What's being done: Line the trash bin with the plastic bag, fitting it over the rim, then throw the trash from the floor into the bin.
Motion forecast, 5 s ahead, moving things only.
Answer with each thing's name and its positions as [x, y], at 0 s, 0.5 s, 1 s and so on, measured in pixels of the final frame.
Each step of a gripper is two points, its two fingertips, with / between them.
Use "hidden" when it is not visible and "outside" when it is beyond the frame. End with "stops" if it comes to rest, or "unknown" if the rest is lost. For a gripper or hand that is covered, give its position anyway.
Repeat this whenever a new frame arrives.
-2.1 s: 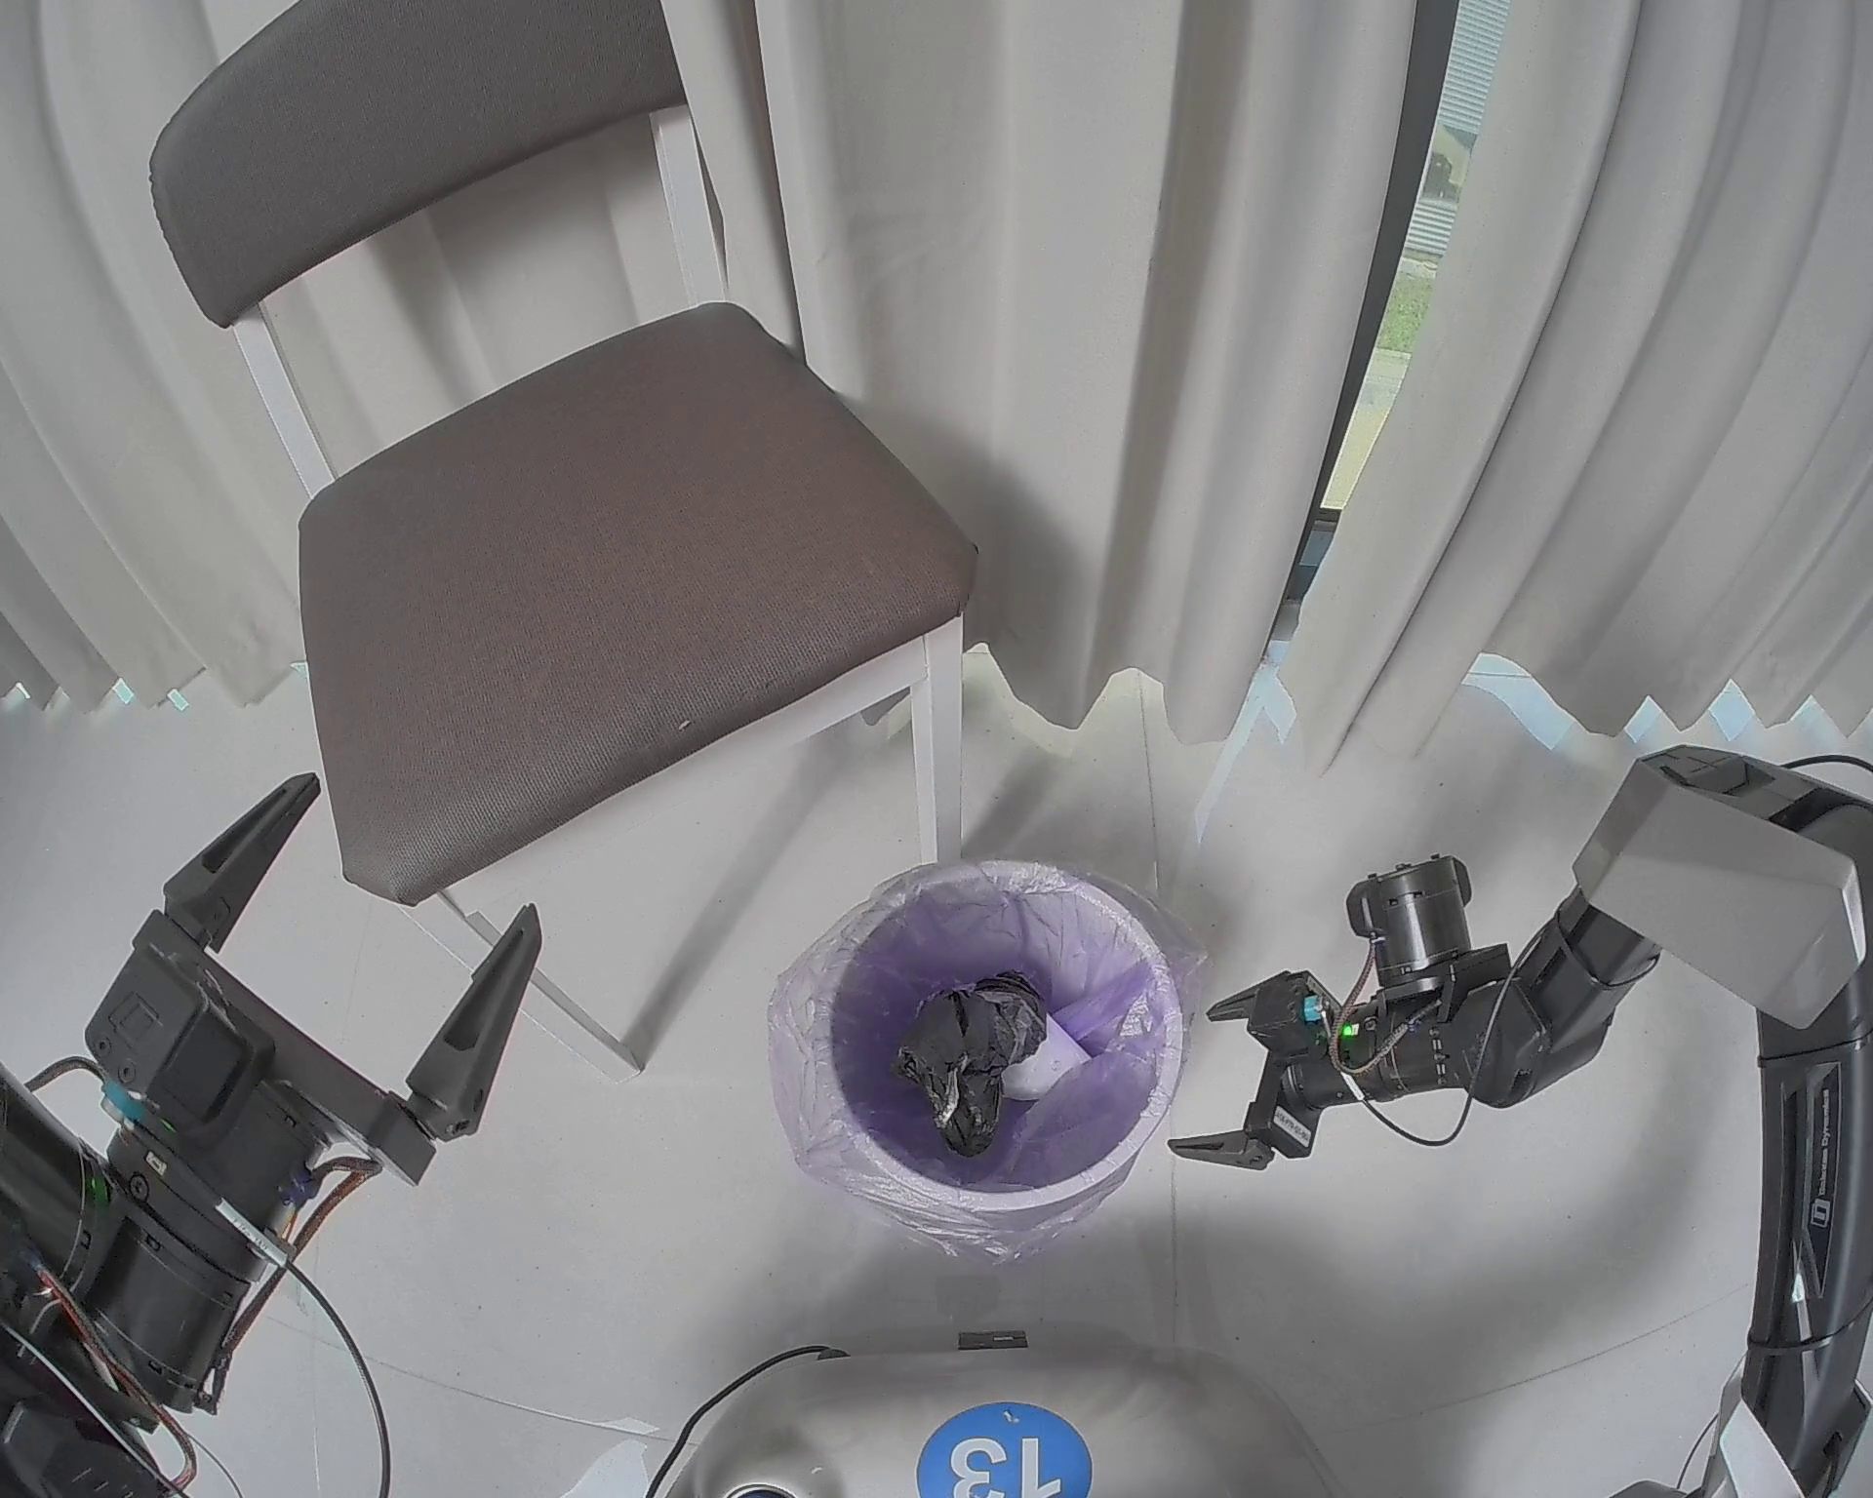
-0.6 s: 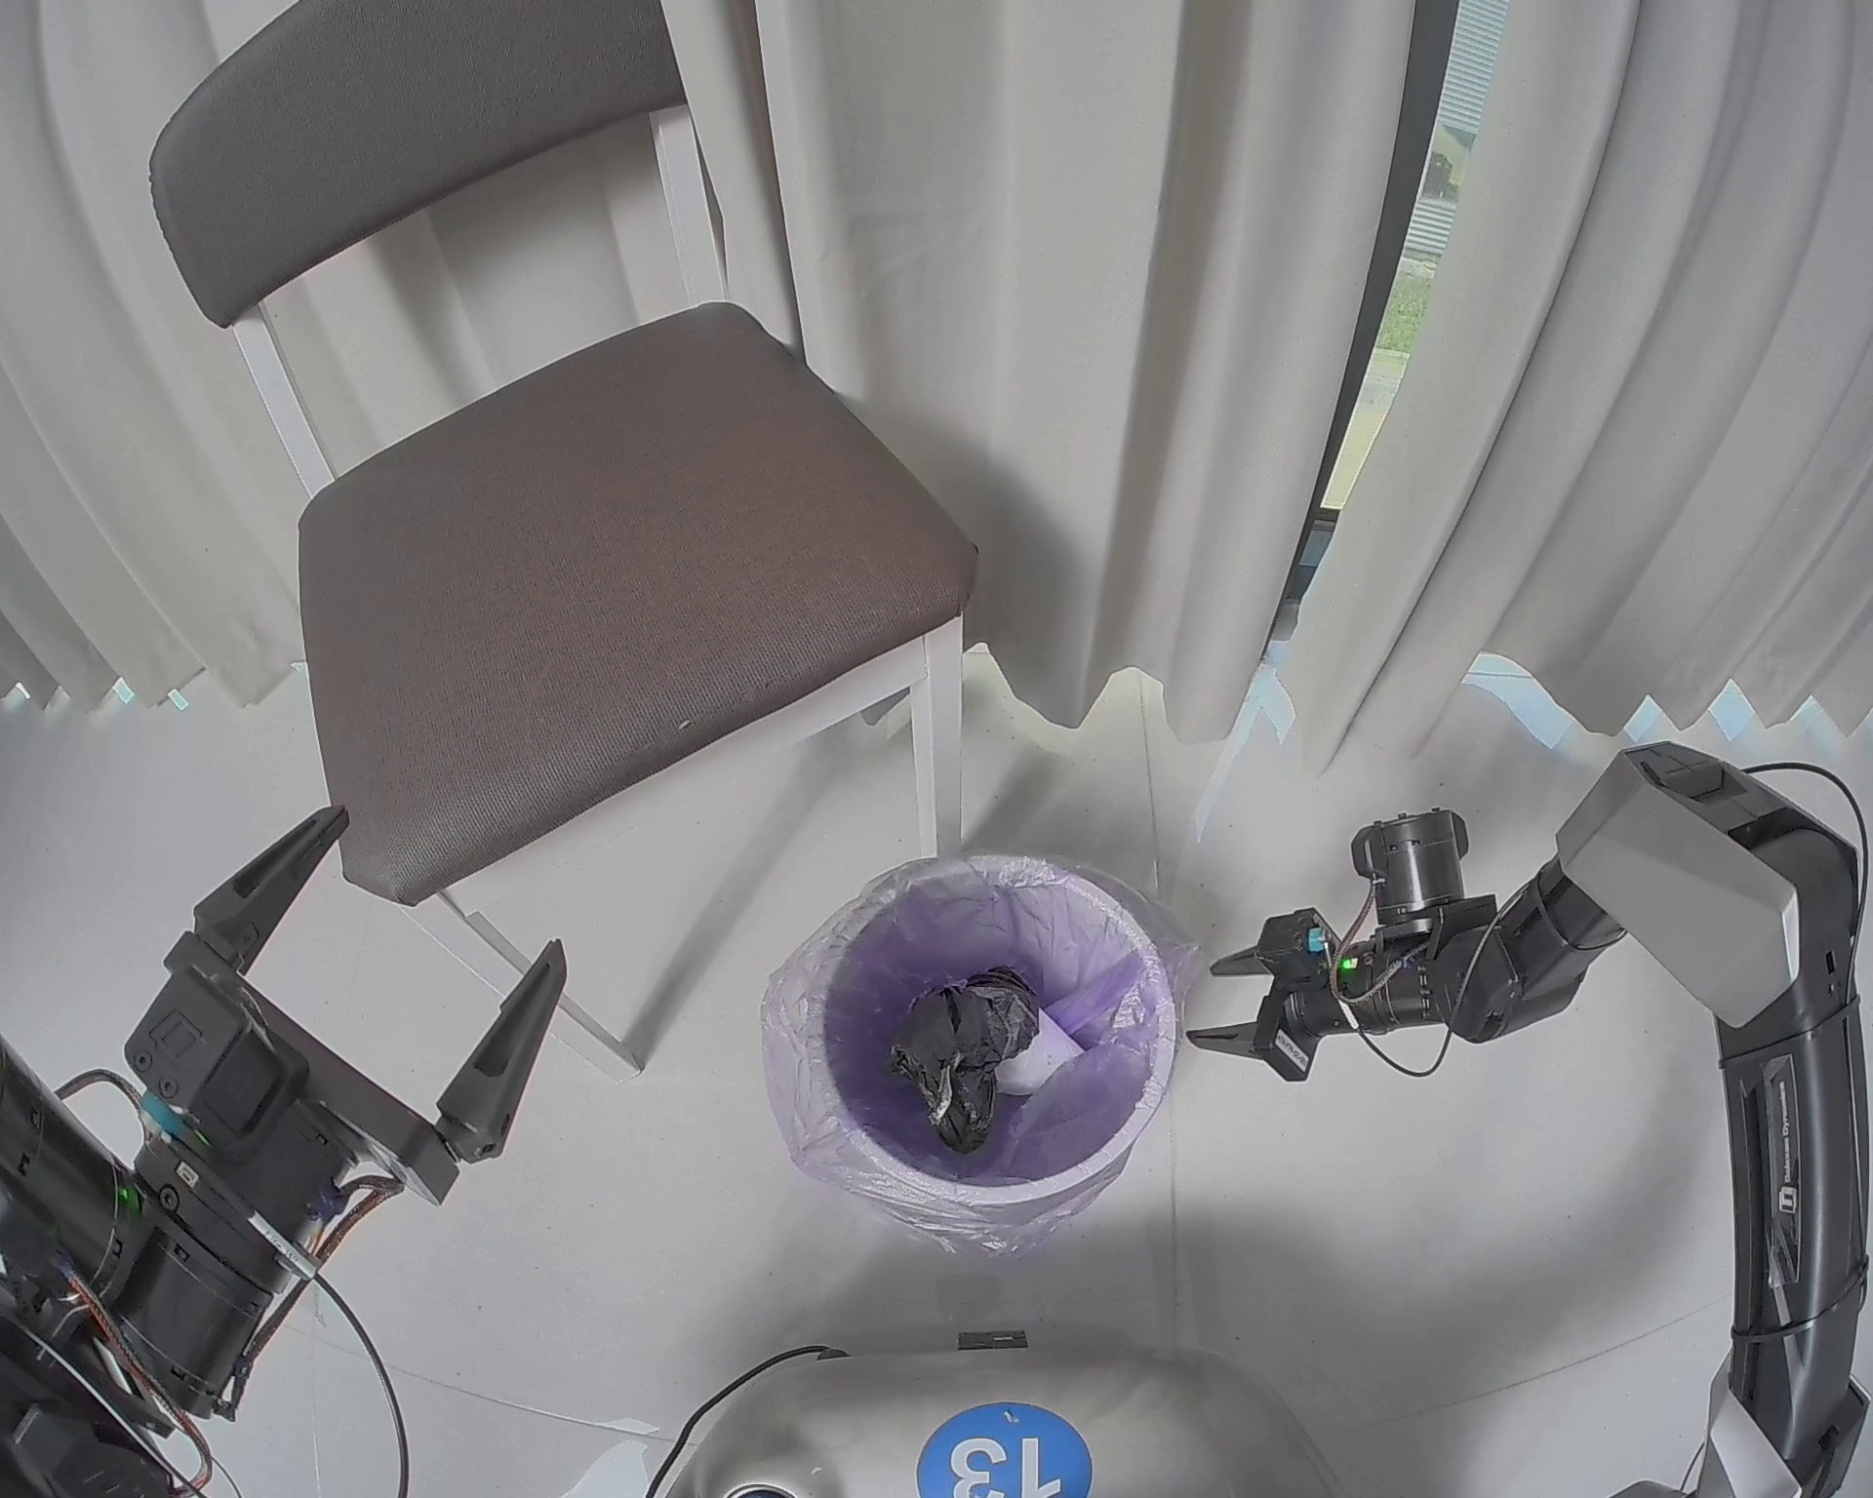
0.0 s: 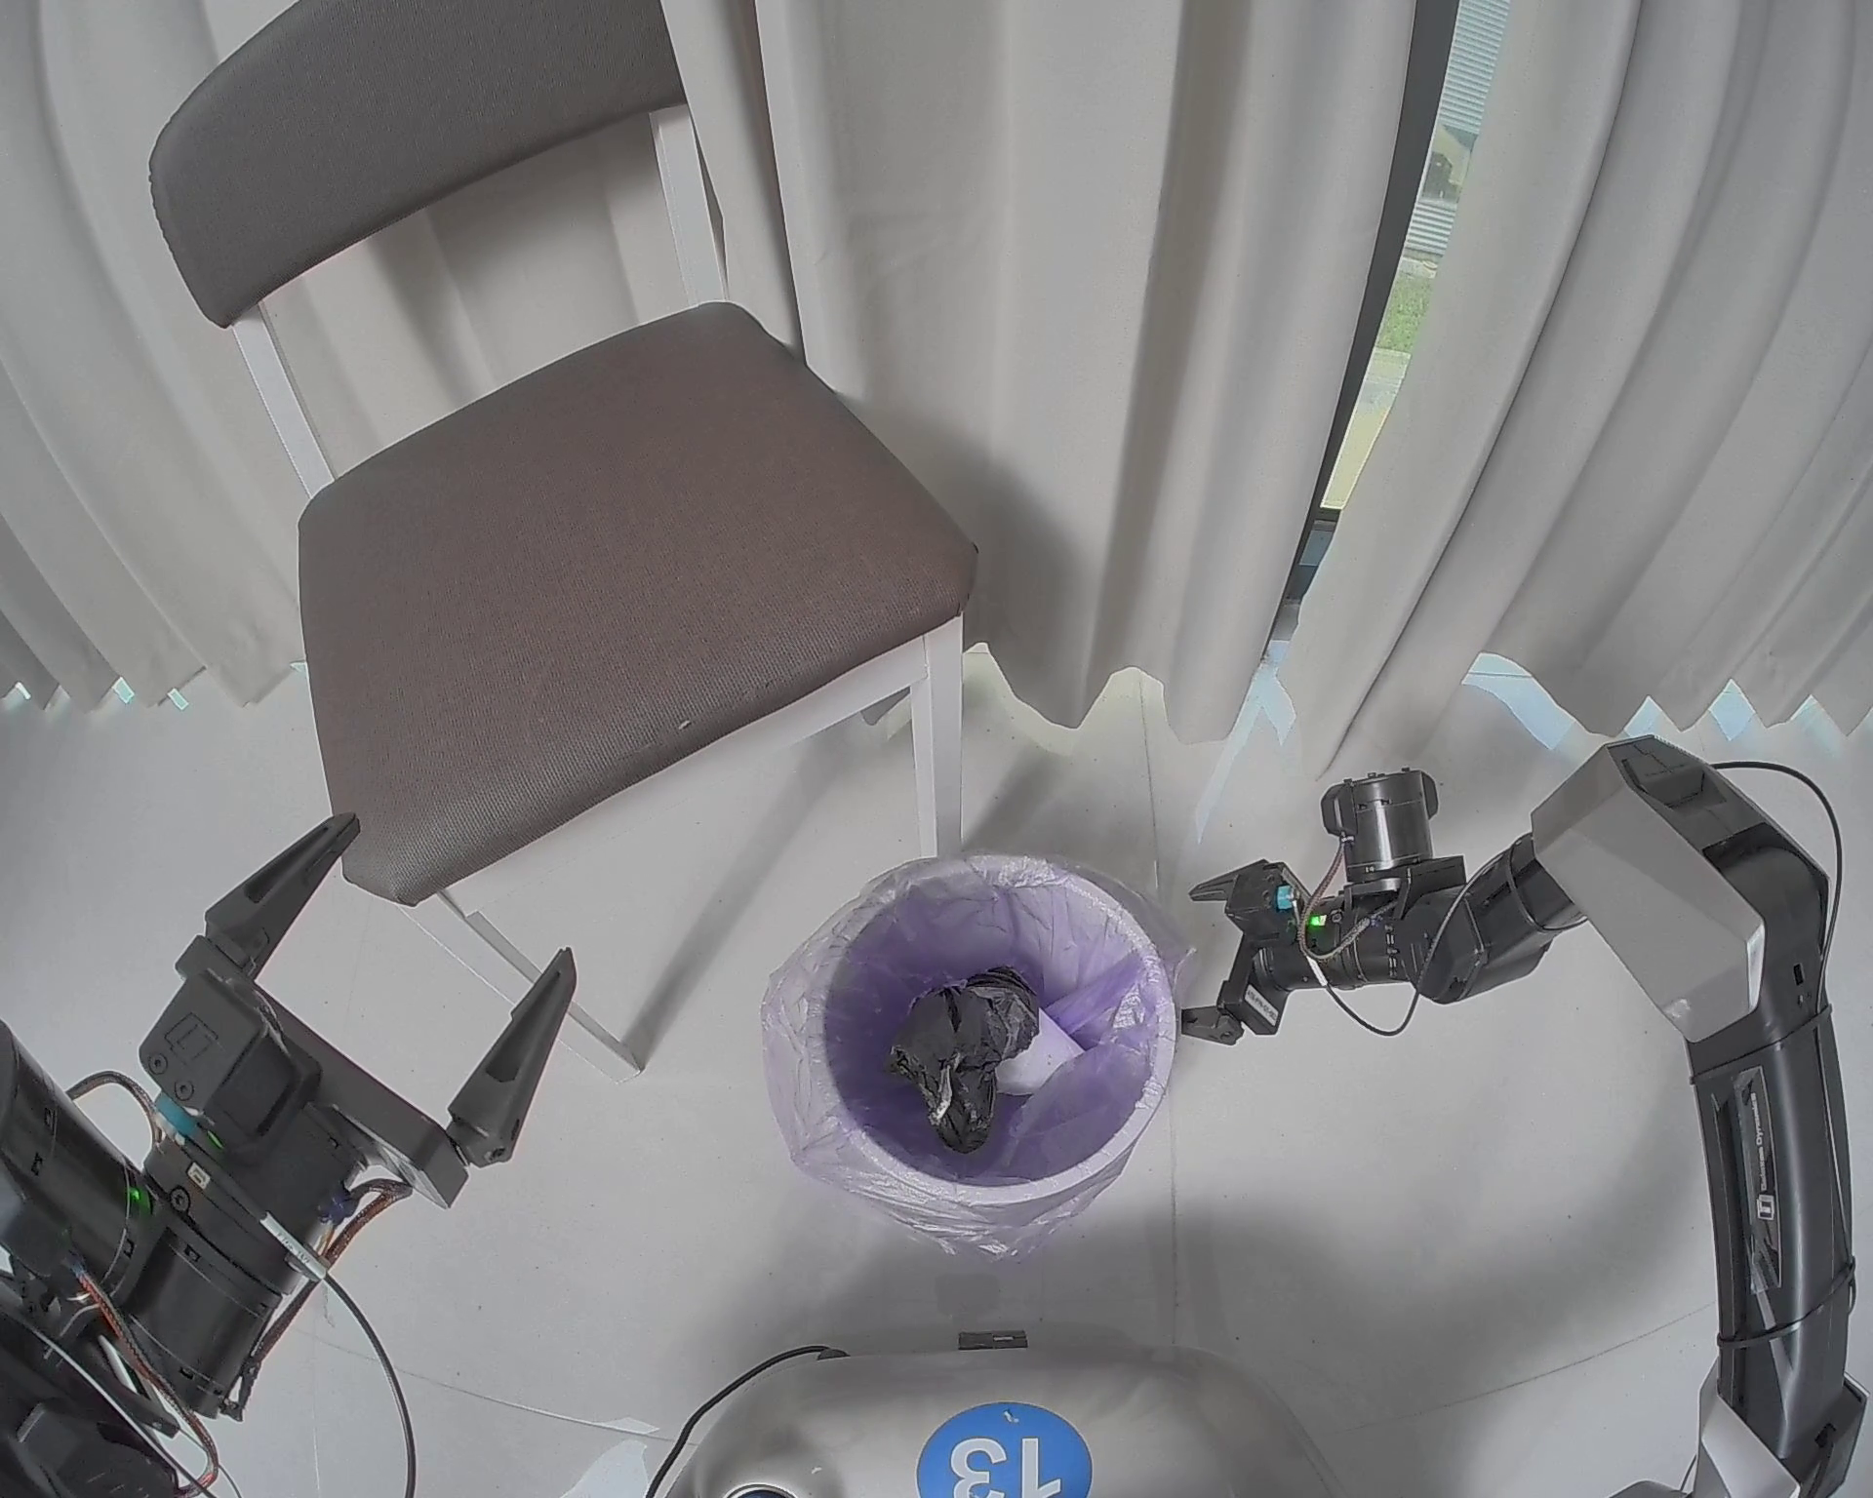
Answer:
robot's left gripper: [364, 837]/[570, 978] [366, 839]/[572, 980] [374, 844]/[578, 985] [382, 850]/[586, 990] [383, 850]/[586, 991] [378, 847]/[582, 987] [376, 845]/[580, 986] [440, 901]/[633, 1030] [602, 1040]/[747, 1143] [602, 1012]/[730, 1080] [666, 976]/[787, 1025]
robot's right gripper: [1151, 1017]/[1191, 904] [1165, 965]/[1167, 959] [1178, 950]/[1180, 944] [1152, 968]/[1154, 963] [1138, 979]/[1140, 974] [1126, 1045]/[1167, 944] [1185, 1027]/[1227, 924] [1244, 972]/[1295, 860] [1316, 879]/[1396, 758] [1390, 830]/[1511, 755] [1389, 818]/[1513, 752]

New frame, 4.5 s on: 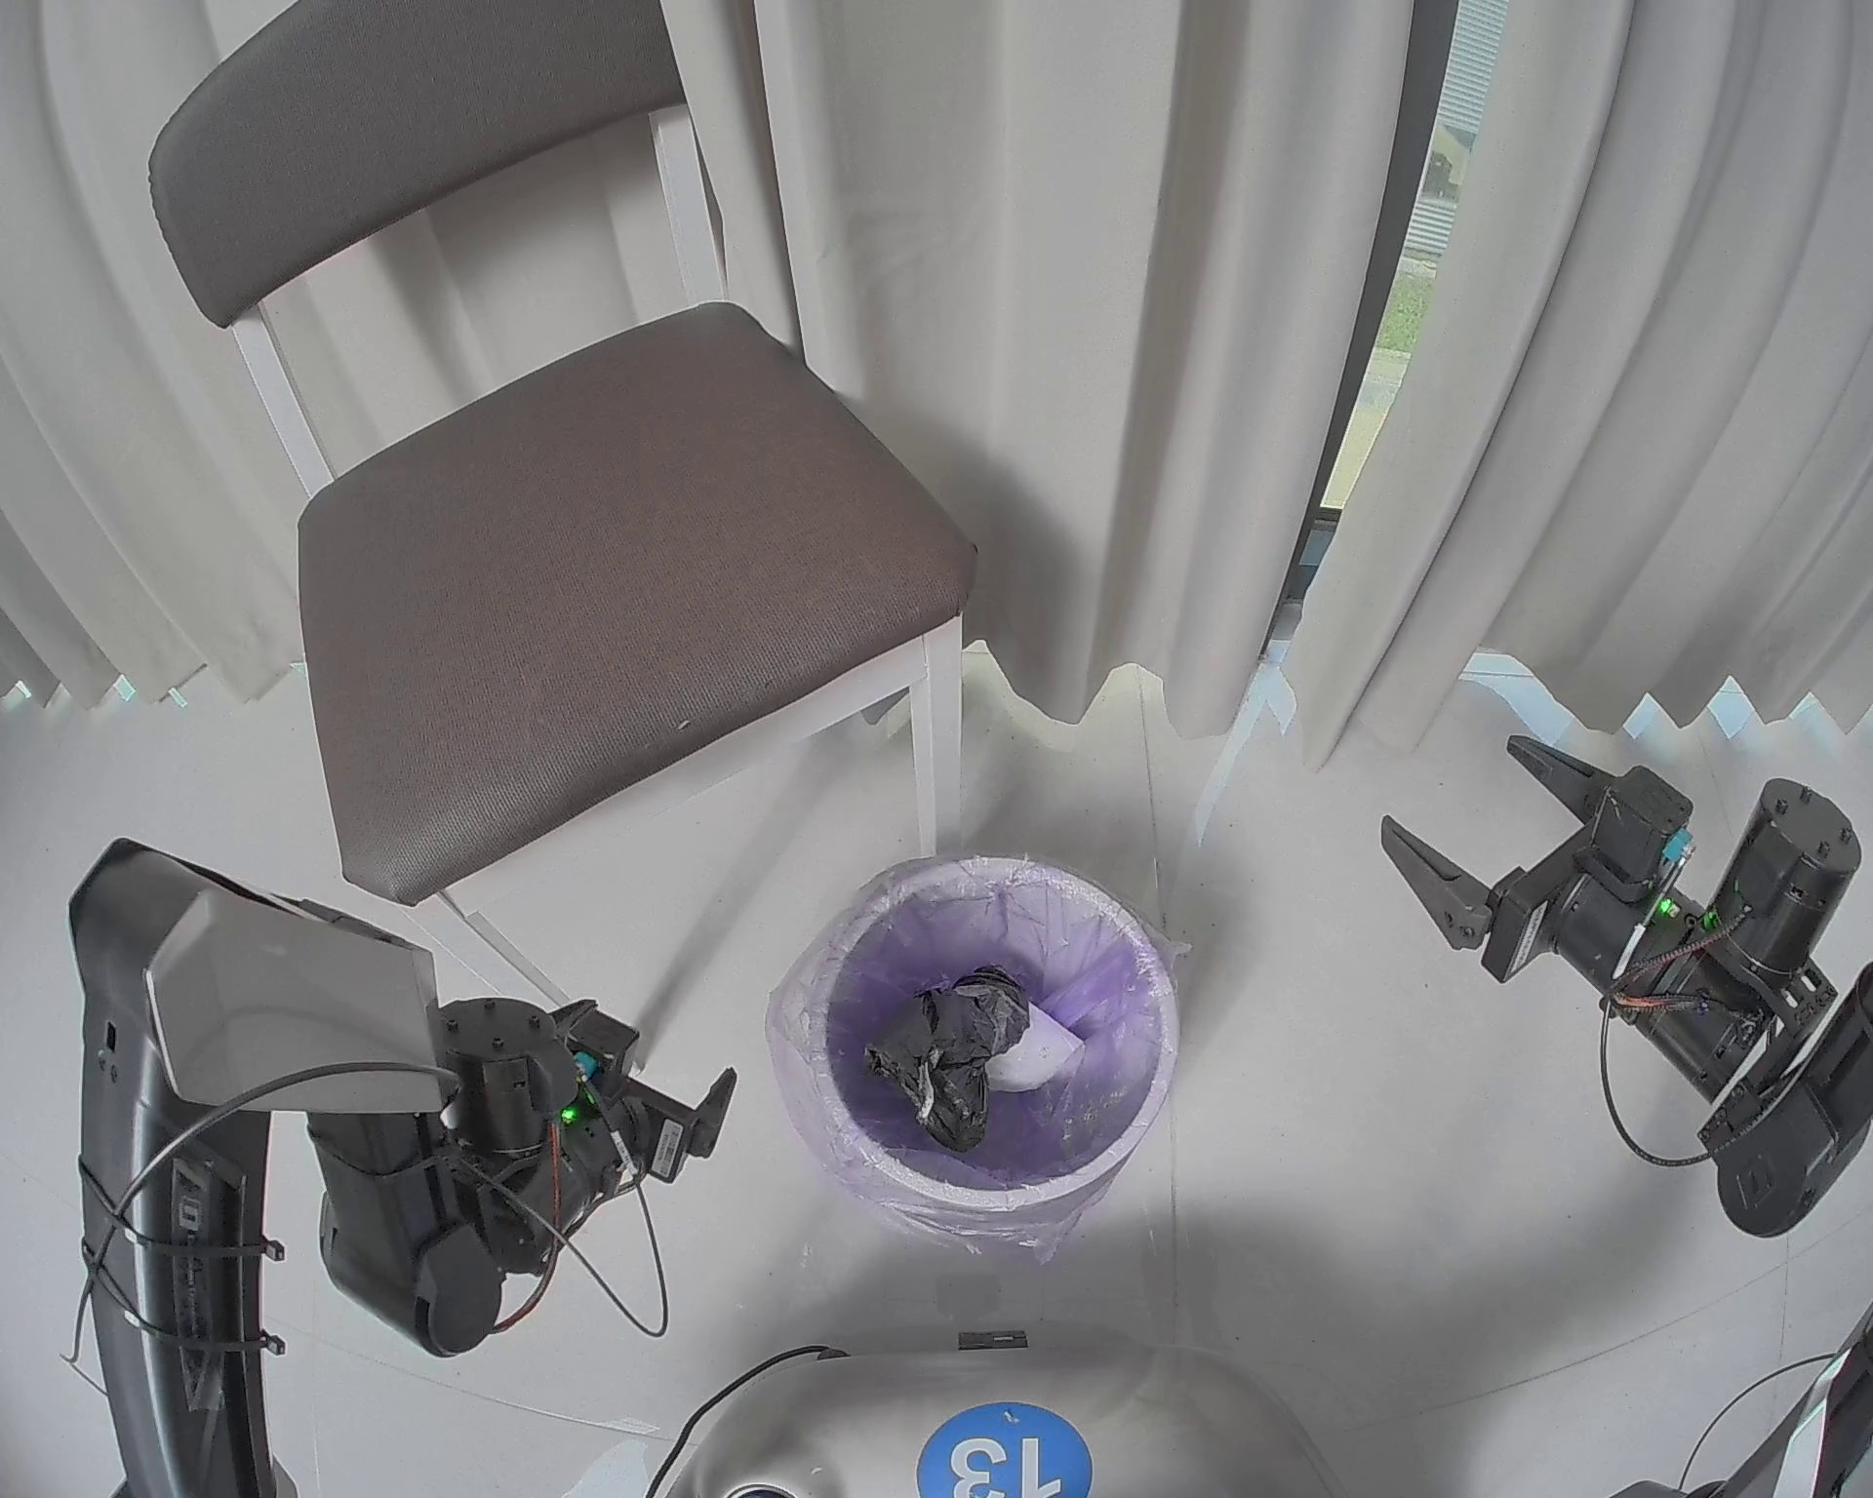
robot's left gripper: [604, 1006]/[732, 1073] [670, 977]/[790, 1026] [728, 956]/[840, 1004] [721, 949]/[833, 998] [641, 953]/[767, 1010] [642, 920]/[798, 1006] [543, 756]/[726, 830] [188, 513]/[339, 507] outside/[125, 437] outside/[32, 565] outside
robot's right gripper: [1390, 830]/[1512, 756] [1389, 818]/[1513, 752] [1390, 819]/[1514, 753] [1390, 825]/[1513, 760] [1413, 828]/[1536, 764] [1476, 855]/[1602, 811] [1551, 579]/[1676, 591] [1628, 303]/[1753, 341] [1744, 350]/[1857, 384] [1823, 391]/outside outside

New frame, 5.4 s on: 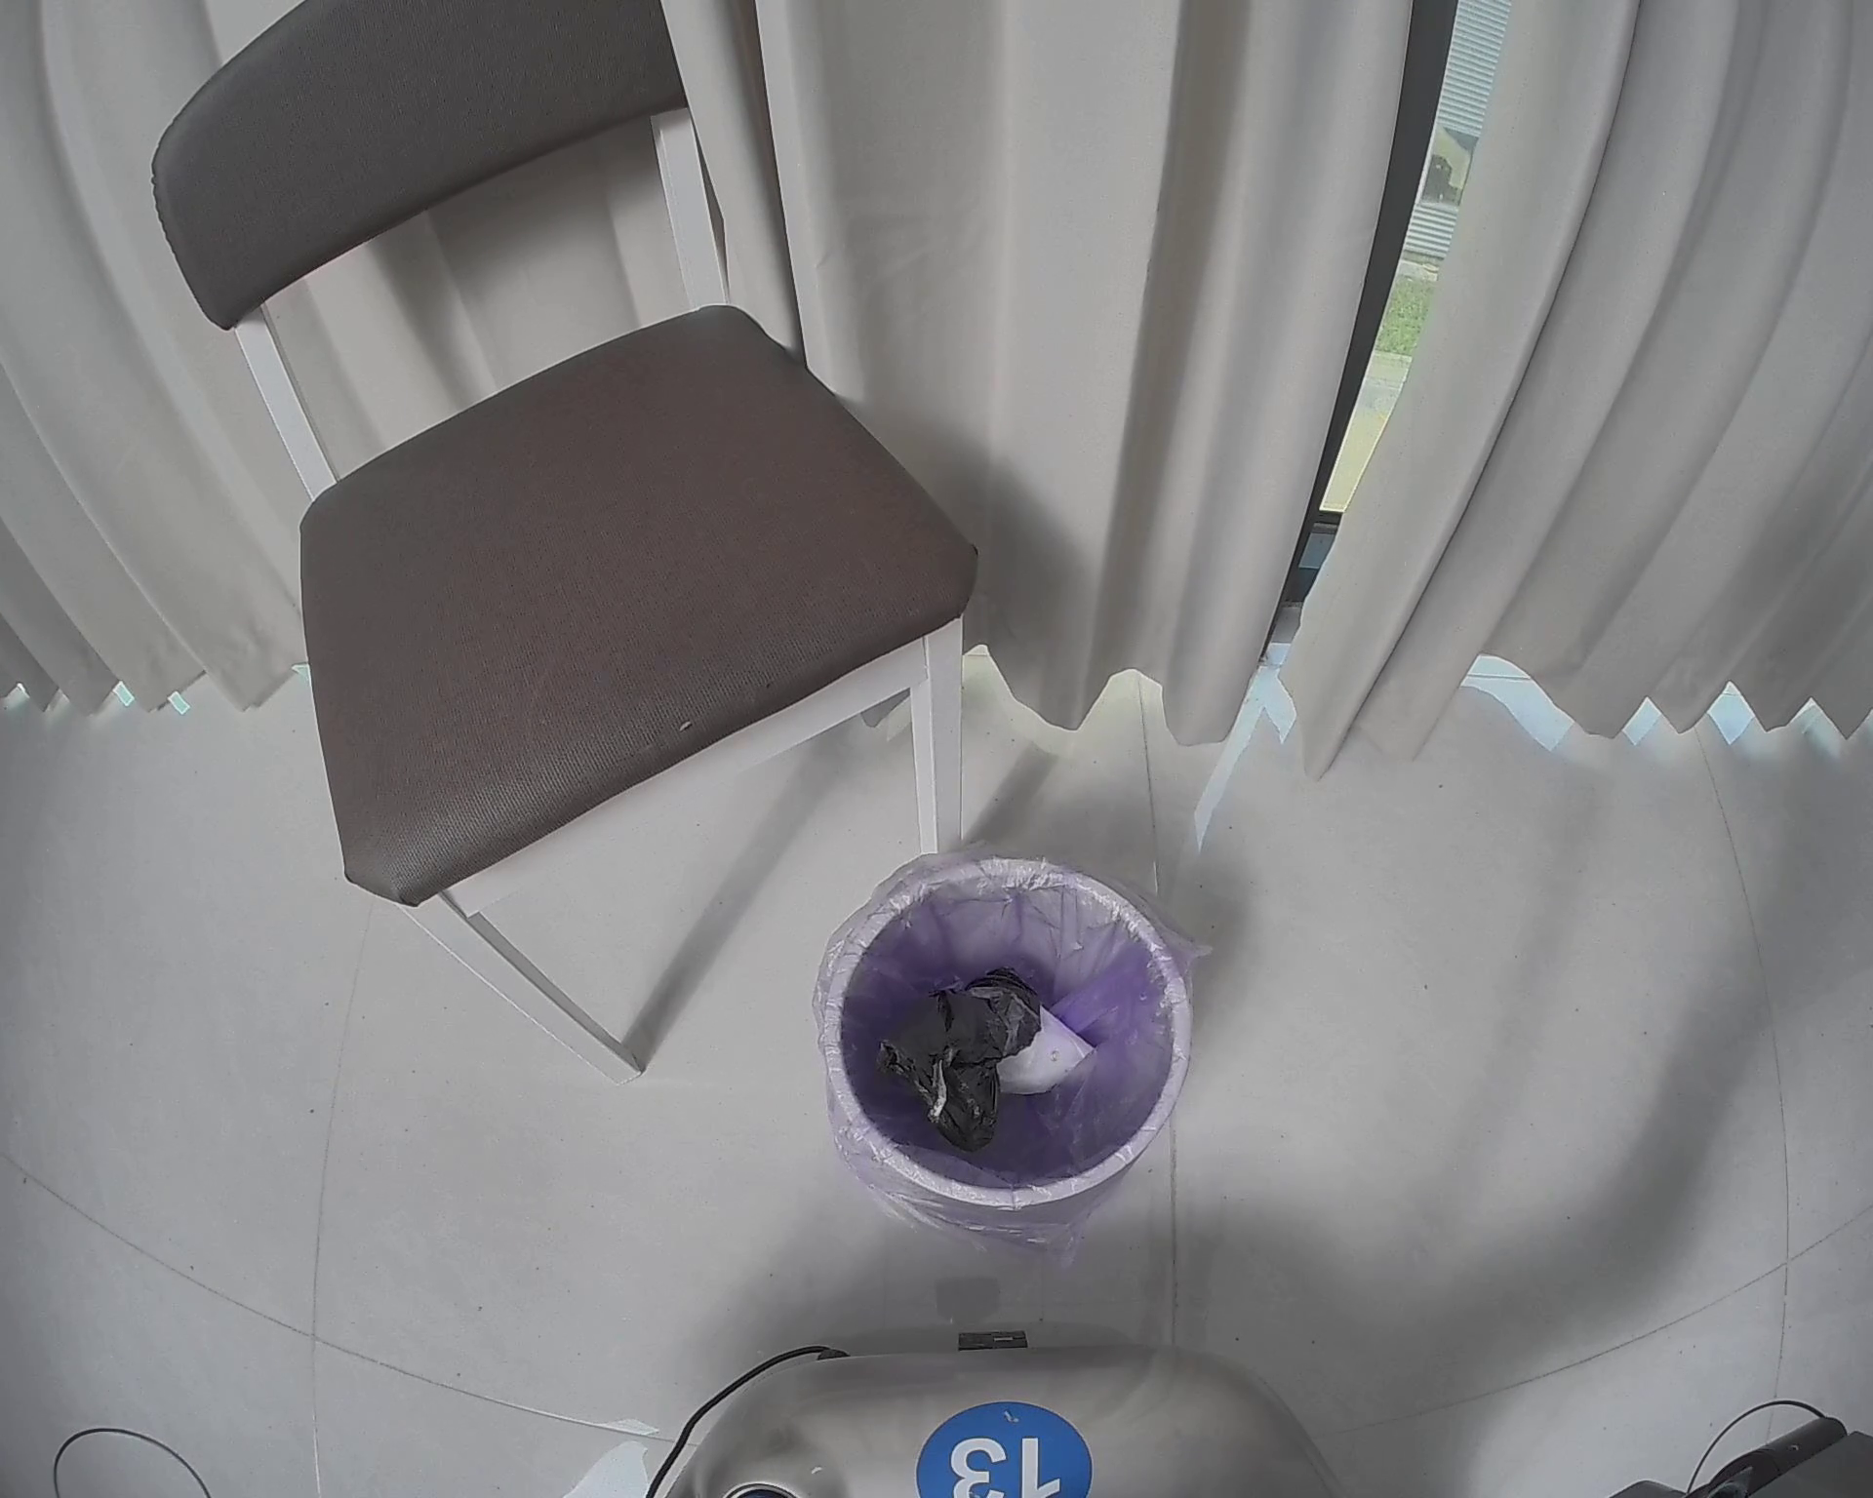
robot's left gripper: outside outside outside outside outside outside outside outside/[39, 1236] [55, 1212]/[175, 1288] [90, 1244]/[208, 1304] [86, 1243]/[202, 1299]
robot's right gripper: outside outside outside outside outside outside outside outside outside [1871, 1161]/outside [1809, 1212]/outside

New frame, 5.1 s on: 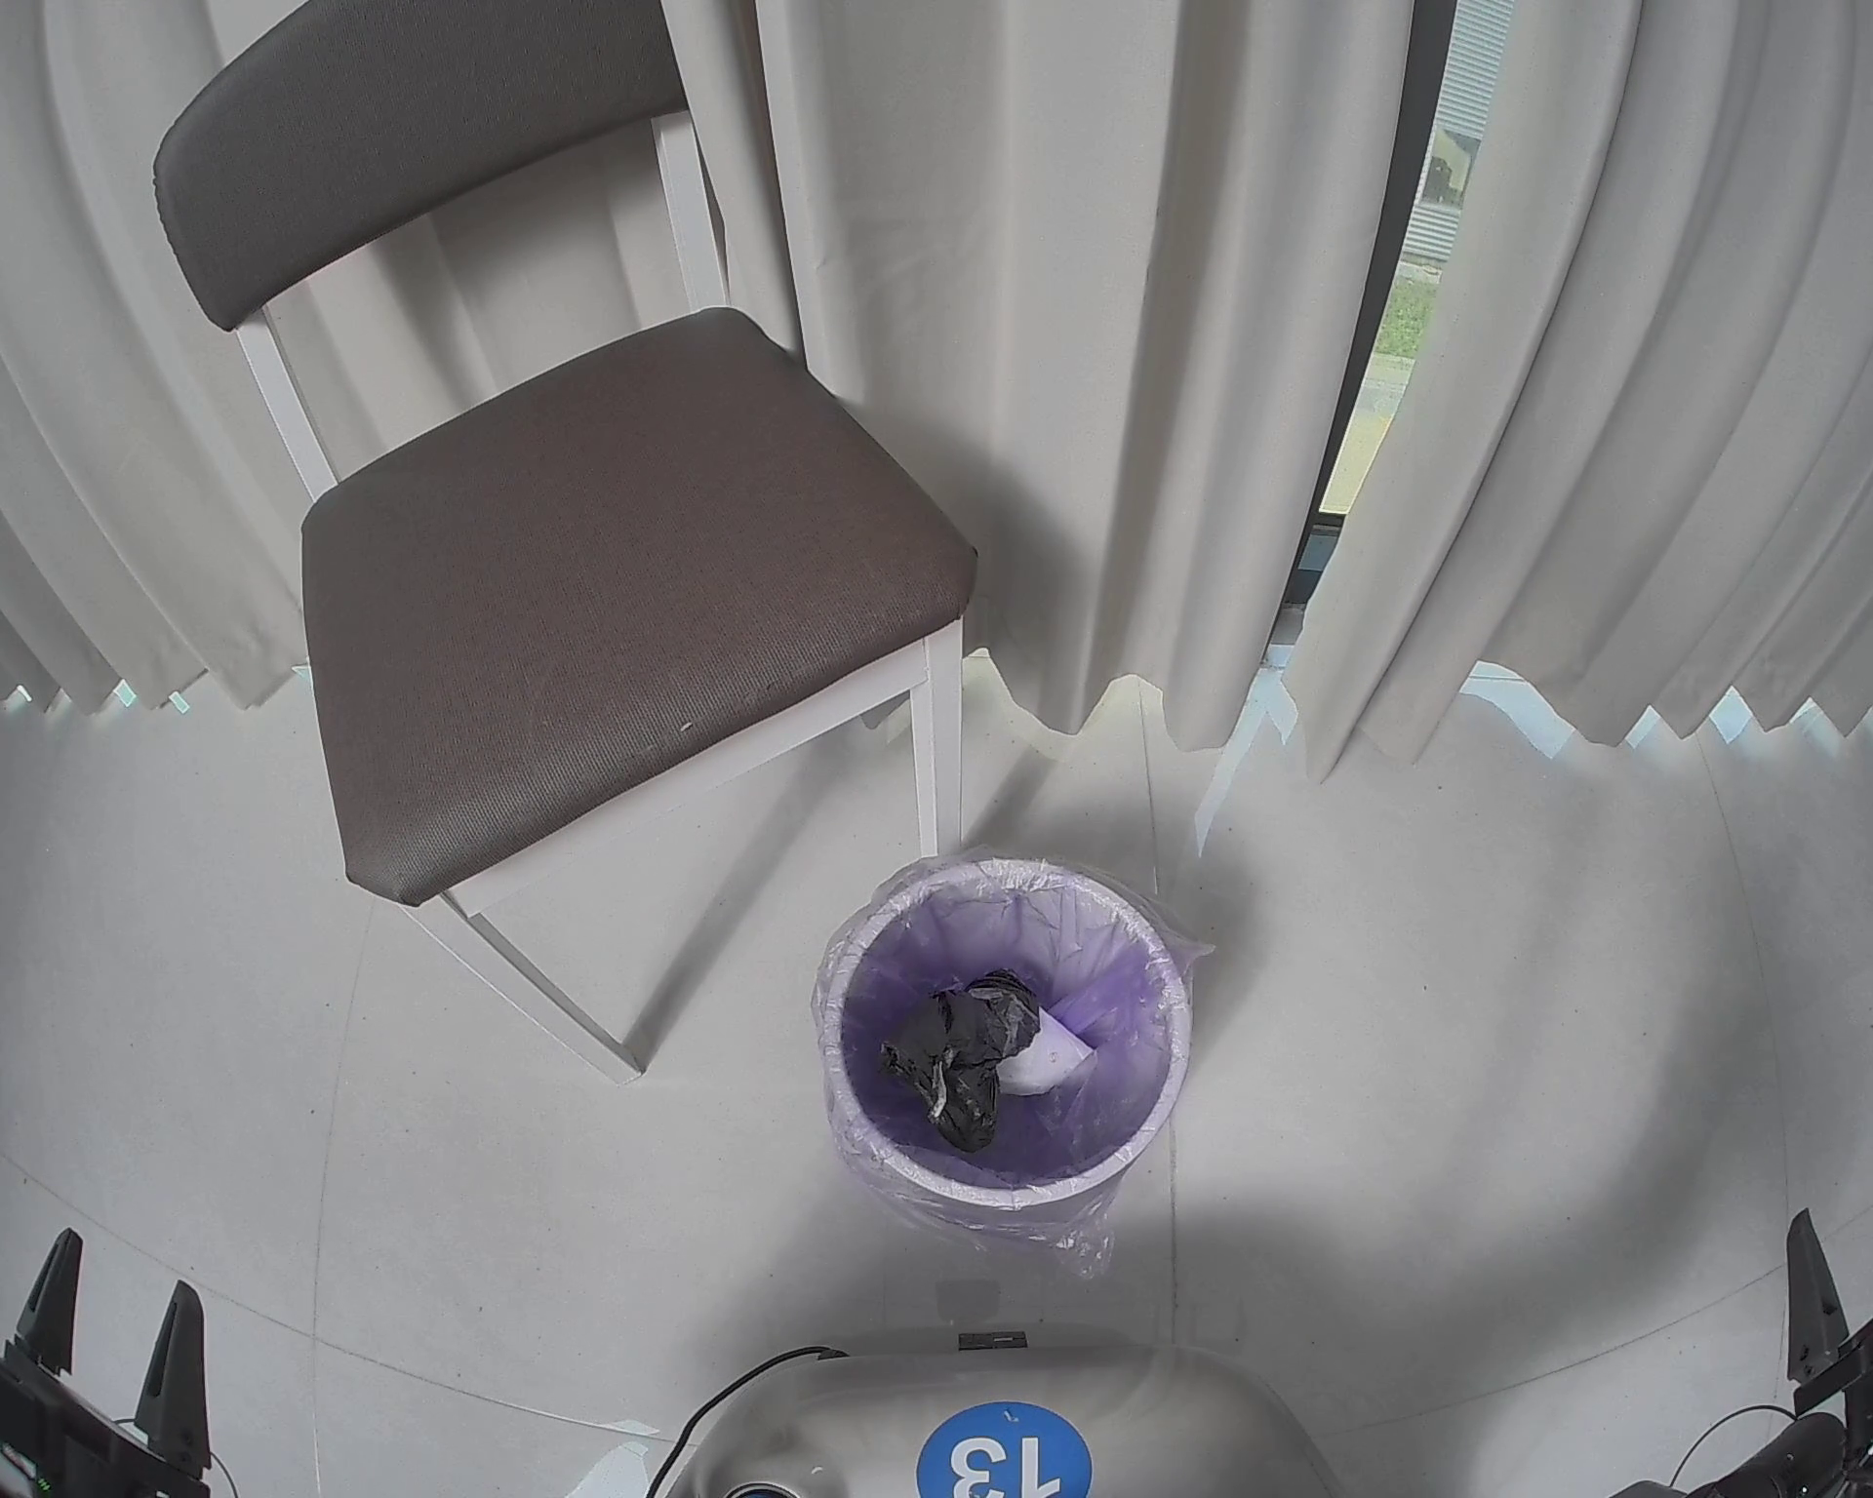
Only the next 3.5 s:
robot's left gripper: [86, 1242]/[201, 1298] [85, 1241]/[207, 1303] [88, 1245]/[223, 1316] [101, 1255]/[236, 1328] stops
robot's right gripper: [1798, 1222]/outside [1761, 1260]/[1864, 1188] stops

